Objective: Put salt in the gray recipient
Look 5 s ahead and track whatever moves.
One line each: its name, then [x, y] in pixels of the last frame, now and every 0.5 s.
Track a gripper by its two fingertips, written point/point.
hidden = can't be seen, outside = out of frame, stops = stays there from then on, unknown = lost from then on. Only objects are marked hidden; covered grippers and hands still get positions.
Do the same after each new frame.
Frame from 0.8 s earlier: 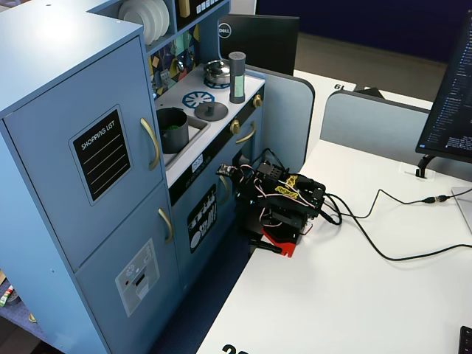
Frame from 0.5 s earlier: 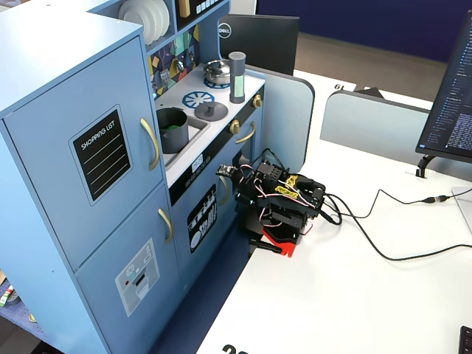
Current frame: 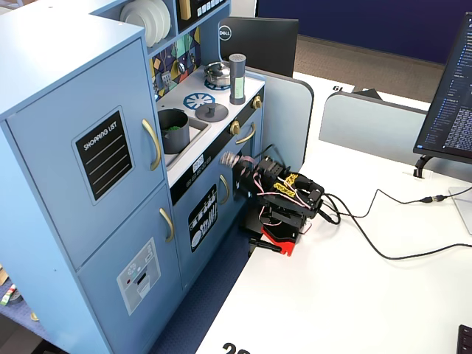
gray salt shaker with green label: [237, 78] [237, 78] [237, 78] [237, 78] [237, 78] [233, 76] [226, 60] [192, 70] [174, 86] [171, 100] [169, 108]
black robot gripper: [235, 198]/[238, 199] [232, 150]/[239, 153] [228, 102]/[239, 106] [224, 86]/[239, 88] [218, 78]/[238, 78] [220, 69]/[237, 71] [216, 49]/[232, 59] [188, 56]/[198, 73] [161, 71]/[165, 97] [158, 86]/[161, 110] [156, 95]/[158, 118]

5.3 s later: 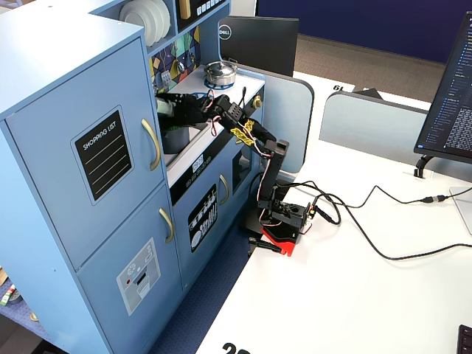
gray salt shaker with green label: [169, 108] [164, 98] [166, 100] [186, 75] [226, 54] [235, 65] [234, 73] [235, 78] stops
black robot gripper: [156, 95]/[157, 118] [152, 81]/[154, 106] [155, 86]/[157, 109] [173, 63]/[183, 81] [213, 48]/[231, 53] [222, 60]/[240, 63] [221, 69]/[239, 71] [223, 74]/[240, 76] [222, 76]/[240, 78] [230, 91]/[244, 93] [234, 136]/[243, 138]

